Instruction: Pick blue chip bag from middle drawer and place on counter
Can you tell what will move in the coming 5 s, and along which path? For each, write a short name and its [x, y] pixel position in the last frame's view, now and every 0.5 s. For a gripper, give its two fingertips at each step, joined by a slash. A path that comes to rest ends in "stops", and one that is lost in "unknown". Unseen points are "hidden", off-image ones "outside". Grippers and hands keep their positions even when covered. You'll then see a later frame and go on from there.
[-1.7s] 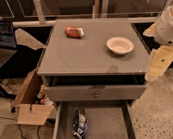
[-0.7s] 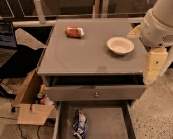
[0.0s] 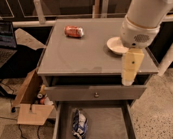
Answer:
robot gripper with yellow fingers: [127, 84]/[118, 42] [123, 82]/[118, 41] [111, 91]/[118, 51] [98, 103]/[118, 66] [88, 108]/[119, 76] [86, 108]/[120, 79] [84, 111]/[119, 87] [80, 120]/[114, 108] [77, 124]/[110, 114] [75, 125]/[107, 117] [78, 129]/[111, 125]

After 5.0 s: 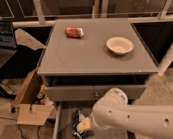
robot gripper with yellow fingers: [78, 129]/[111, 125] [78, 126]/[111, 126] [77, 124]/[110, 125] [75, 124]/[107, 125] [73, 124]/[105, 125] [72, 123]/[103, 124] [71, 123]/[101, 122] [73, 120]/[104, 121] [72, 120]/[102, 121] [70, 123]/[98, 122] [67, 128]/[93, 125]

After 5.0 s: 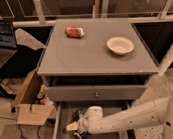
blue chip bag: [80, 125] [80, 125] [80, 125] [80, 125] [79, 125] [79, 120] [80, 113] [81, 108] [81, 108] [79, 107] [75, 104]
robot gripper with yellow fingers: [67, 128]/[93, 125] [71, 131]/[88, 127] [73, 132]/[84, 128] [74, 131]/[82, 128] [75, 131]/[82, 128] [76, 126]/[83, 123] [76, 119]/[84, 116] [77, 114]/[85, 111] [77, 114]/[84, 111] [75, 114]/[83, 111] [71, 112]/[79, 109]

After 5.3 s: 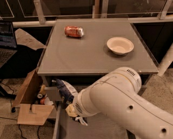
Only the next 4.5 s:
blue chip bag: [71, 101] [69, 92] [69, 82] [70, 71] [69, 57] [68, 49] [66, 46] [66, 49] [67, 60] [67, 60]
robot gripper with yellow fingers: [67, 110]/[76, 106] [65, 102]/[75, 98] [65, 92]/[75, 88] [66, 79]/[75, 75] [65, 64]/[74, 61] [64, 55]/[73, 52] [62, 52]/[70, 48] [61, 53]/[72, 49] [58, 57]/[78, 52] [50, 59]/[83, 49]

